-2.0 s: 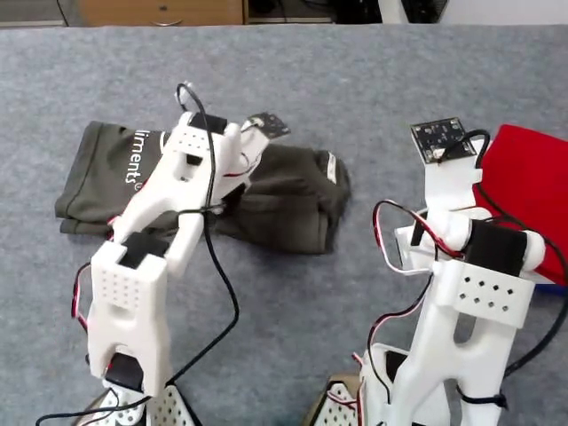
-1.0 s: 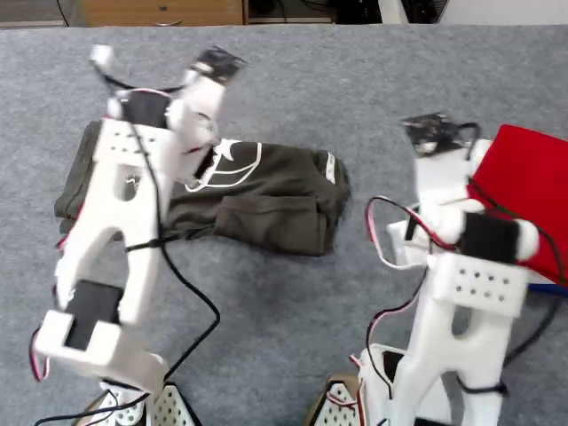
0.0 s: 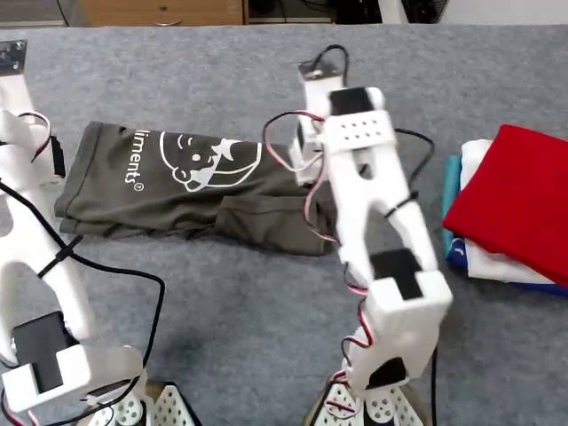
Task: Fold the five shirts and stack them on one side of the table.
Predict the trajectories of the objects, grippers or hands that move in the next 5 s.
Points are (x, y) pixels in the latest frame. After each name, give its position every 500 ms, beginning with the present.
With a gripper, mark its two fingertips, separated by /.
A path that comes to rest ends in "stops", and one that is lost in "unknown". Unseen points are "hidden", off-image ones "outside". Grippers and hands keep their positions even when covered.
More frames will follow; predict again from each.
dark olive printed shirt: (204, 188) (204, 188) (204, 188) (204, 188) (204, 188) (204, 188) (204, 188) (205, 188) (210, 185) (238, 189) (267, 194)
left gripper: (59, 182)/(43, 186) (69, 184)/(49, 189) (94, 173)/(69, 183) (99, 176)/(73, 183) (98, 184)/(71, 184) (89, 180)/(72, 182) (91, 178)/(81, 181) (99, 177)/(91, 179) (106, 156)/(99, 158) (192, 171)/(185, 171) (287, 193)/(280, 191)
right gripper: (319, 191)/(332, 189) (316, 195)/(329, 193) (379, 179)/(392, 181) (397, 183)/(409, 185) (399, 192)/(411, 194) (407, 193)/(419, 195) (410, 193)/(422, 195) (412, 193)/(425, 195) (438, 201)/(451, 205) (479, 220)/(491, 225) (516, 239)/(526, 245)

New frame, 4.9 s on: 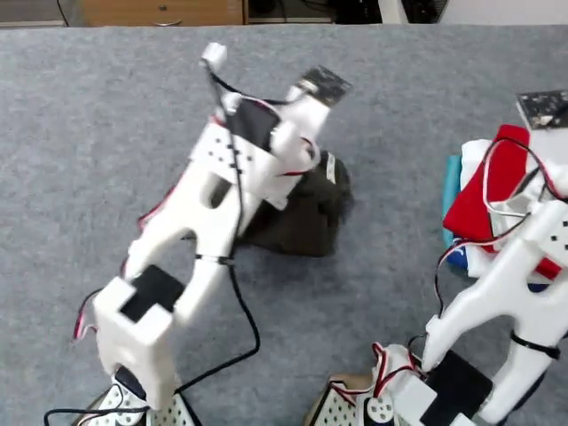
left gripper: (283, 195)/(276, 193) (310, 182)/(302, 179) (325, 194)/(311, 187) (277, 158)/(262, 156) (274, 190)/(263, 186) (295, 220)/(285, 215) (216, 173)/(202, 172) (84, 169)/(67, 174) (41, 196)/(26, 203) (44, 202)/(28, 209) (44, 203)/(29, 210)
right gripper: (515, 238)/(525, 244) (522, 244)/(532, 250) (522, 244)/(532, 250) (522, 244)/(532, 250) (522, 244)/(532, 250) (517, 242)/(528, 249) (473, 233)/(485, 237) (380, 202)/(394, 202) (337, 173)/(353, 171) (328, 162)/(349, 160) (335, 165)/(360, 165)

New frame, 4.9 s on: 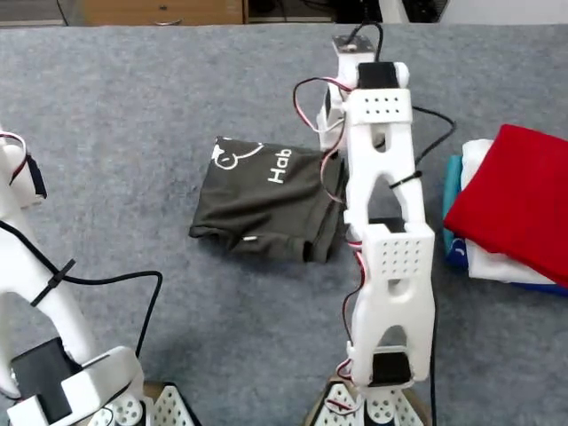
right gripper: (337, 162)/(362, 162) (328, 176)/(353, 174) (331, 173)/(347, 171) (334, 170)/(342, 169) (347, 164)/(355, 163) (332, 163)/(350, 160) (310, 196)/(324, 191) (298, 218)/(311, 213) (307, 235)/(319, 230) (304, 220)/(317, 215) (247, 232)/(258, 225)

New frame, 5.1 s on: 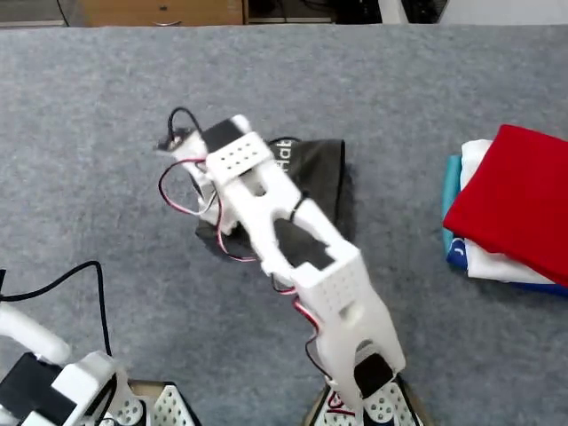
dark olive printed shirt: (274, 196) (273, 197) (273, 197) (273, 197) (273, 197) (273, 197) (273, 197) (273, 196) (313, 193) (350, 188) (342, 184)
right gripper: (236, 234)/(247, 227) (229, 218)/(240, 211) (221, 221)/(231, 214) (245, 217)/(256, 210) (269, 214)/(289, 206) (278, 212)/(304, 204) (282, 210)/(310, 202) (287, 207)/(316, 199) (335, 196)/(357, 188) (381, 183)/(394, 175) (371, 172)/(385, 163)

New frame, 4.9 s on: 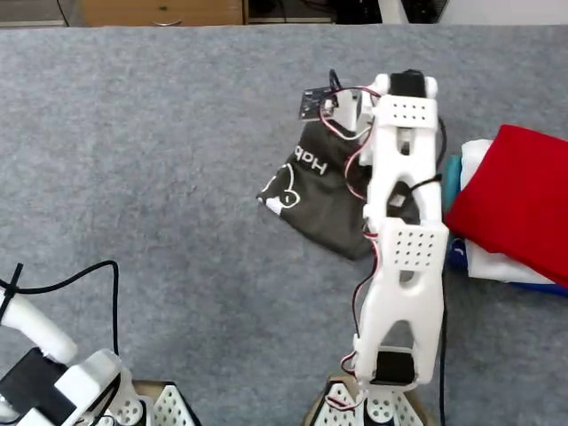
dark olive printed shirt: (343, 185) (338, 178) (338, 177) (337, 177) (337, 177) (339, 176) (344, 174) (359, 172) (429, 163) (459, 173) (489, 183)
right gripper: (373, 176)/(385, 167) (365, 158)/(385, 147) (349, 157)/(373, 152) (338, 160)/(366, 161) (332, 172)/(364, 177) (334, 178)/(361, 183) (348, 178)/(361, 181) (365, 168)/(375, 170) (432, 159)/(443, 162) (477, 173)/(487, 177) (522, 188)/(531, 192)

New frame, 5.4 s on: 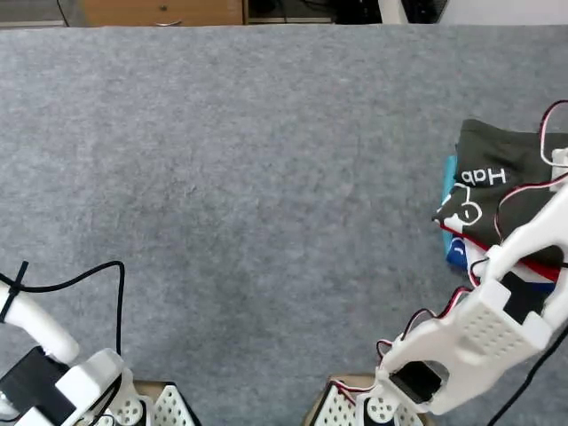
right gripper: (557, 200)/(566, 204) (526, 212)/(536, 216) (503, 218)/(513, 223) (508, 196)/(518, 201) (488, 182)/(498, 187) (489, 184)/(500, 188) (494, 193)/(504, 198) (529, 226)/(539, 231) (540, 241)/(551, 246) (523, 235)/(534, 240) (506, 229)/(518, 233)

